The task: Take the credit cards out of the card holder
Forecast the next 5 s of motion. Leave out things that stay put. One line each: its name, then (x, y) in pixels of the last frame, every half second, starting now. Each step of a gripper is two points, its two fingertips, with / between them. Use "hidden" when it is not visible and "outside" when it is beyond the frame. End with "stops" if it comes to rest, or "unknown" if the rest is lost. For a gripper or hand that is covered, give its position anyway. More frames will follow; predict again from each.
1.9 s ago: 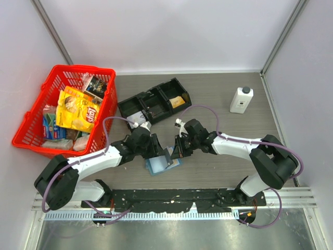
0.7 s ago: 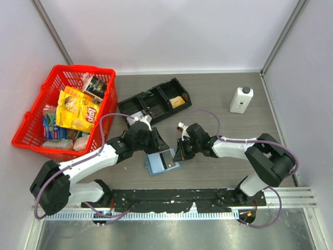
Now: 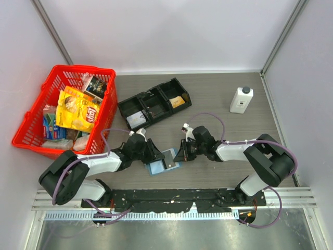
black credit card: (168, 159) (169, 159) (169, 159) (169, 158) (165, 156) (161, 154) (161, 154) (165, 156) (169, 152) (171, 144) (172, 141)
robot's left gripper: (160, 158)/(164, 156) (163, 157)/(166, 154) (164, 156)/(166, 155) (165, 156)/(165, 156) (159, 157)/(159, 157) (155, 153)/(155, 153) (161, 150)/(161, 150) (167, 153)/(167, 153) (167, 147)/(169, 151) (163, 138)/(167, 142) (167, 137)/(167, 137)
robot's right gripper: (175, 160)/(175, 160) (175, 161)/(175, 161) (175, 161)/(175, 161) (176, 161)/(176, 161) (177, 160)/(177, 160) (179, 157)/(184, 157) (178, 148)/(184, 143) (173, 151)/(175, 144) (172, 151)/(172, 151) (175, 144)/(175, 144) (176, 140)/(176, 140)

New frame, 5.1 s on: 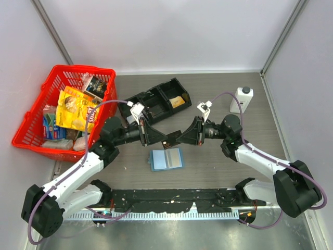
black credit card: (172, 140) (159, 110) (154, 109) (156, 110) hidden (156, 110) stops
robot's left gripper: (167, 136)/(167, 136) (156, 107)/(156, 107) (156, 104)/(156, 104) (154, 100)/(159, 100) (154, 107)/(161, 108) (158, 152)/(163, 152) (155, 161)/(157, 161) stops
robot's right gripper: (177, 139)/(176, 138) (184, 139)/(190, 135) (190, 143)/(197, 138) (191, 146)/(199, 141) (190, 147)/(198, 144) (181, 153)/(188, 151) (177, 158)/(183, 157) (178, 159)/(182, 158) (177, 159)/(180, 159) (176, 156)/(181, 155) (175, 157)/(179, 157)

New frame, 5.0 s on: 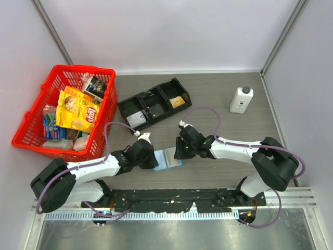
gold credit card: (172, 157) (169, 156) (163, 158) (168, 157) (171, 159) stops
robot's left gripper: (157, 164)/(158, 164) (157, 164)/(158, 164) (157, 164)/(158, 164) (151, 163)/(154, 163) (160, 155)/(165, 154) (162, 159)/(166, 157) stops
robot's right gripper: (175, 157)/(178, 157) (173, 157)/(175, 157) (166, 156)/(168, 155) (172, 158)/(173, 158) (174, 161)/(177, 160) (175, 161)/(177, 161) (173, 157)/(177, 156) stops

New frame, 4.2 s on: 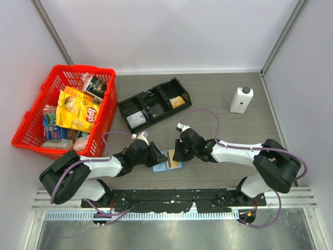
gold credit card: (173, 159) (171, 159) (170, 159) (169, 159) (168, 159) (167, 159) (166, 159) (166, 159) (163, 160) (157, 162) (159, 156)
robot's left gripper: (164, 160)/(167, 158) (164, 160)/(167, 158) (164, 160)/(167, 158) (163, 160)/(164, 159) (163, 158)/(163, 158) (161, 159)/(161, 159) (157, 162)/(160, 158) (161, 159)/(162, 157) (159, 158)/(159, 158) (153, 160)/(153, 160) (154, 152)/(154, 152)
robot's right gripper: (173, 159)/(176, 159) (175, 158)/(177, 157) (173, 159)/(175, 159) (172, 159)/(173, 159) (171, 159)/(173, 158) (171, 158)/(172, 158) (171, 158)/(172, 158) (170, 158)/(171, 158) (171, 158)/(172, 158) (172, 157)/(175, 156) (171, 152)/(177, 147)

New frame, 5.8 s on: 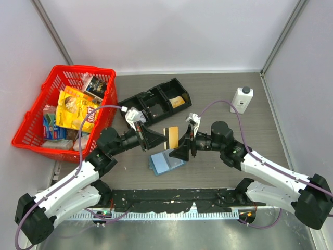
gold credit card: (171, 138) (175, 135) (180, 130) hidden hidden hidden (177, 106) (177, 105) (177, 104) stops
robot's left gripper: (167, 137)/(167, 137) (168, 137)/(168, 137) (161, 126)/(168, 123) (172, 125)/(179, 117) (178, 124)/(181, 120) (181, 121)/(181, 121) (174, 108)/(174, 108) (170, 94)/(170, 94) (173, 92)/(177, 90) (164, 91)/(171, 89) (157, 127)/(163, 126)
robot's right gripper: (169, 154)/(172, 146) (171, 144)/(171, 144) (183, 134)/(183, 134) (189, 132)/(189, 132) (189, 132)/(189, 132) (189, 134)/(193, 128) (187, 140)/(198, 129) (193, 138)/(208, 132) (197, 143)/(211, 137) (192, 148)/(205, 141) (178, 156)/(190, 149)

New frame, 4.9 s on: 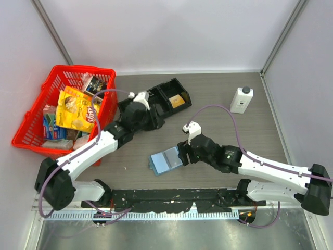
robot's left gripper: (157, 121)/(164, 120) (157, 152)/(160, 151) (157, 163)/(158, 163) (156, 165)/(157, 165) (158, 165)/(158, 165) (157, 165)/(157, 165) (155, 167)/(155, 166) (156, 167)/(156, 167) (157, 168)/(158, 168) (152, 167)/(154, 167) (144, 155)/(148, 154)
robot's right gripper: (179, 155)/(191, 148) (172, 157)/(179, 155) (173, 159)/(179, 157) (173, 160)/(179, 158) (165, 164)/(170, 162) (168, 158)/(177, 155) (171, 161)/(179, 159) (170, 162)/(178, 160) (164, 165)/(170, 163) (154, 168)/(159, 166) (154, 168)/(160, 164)

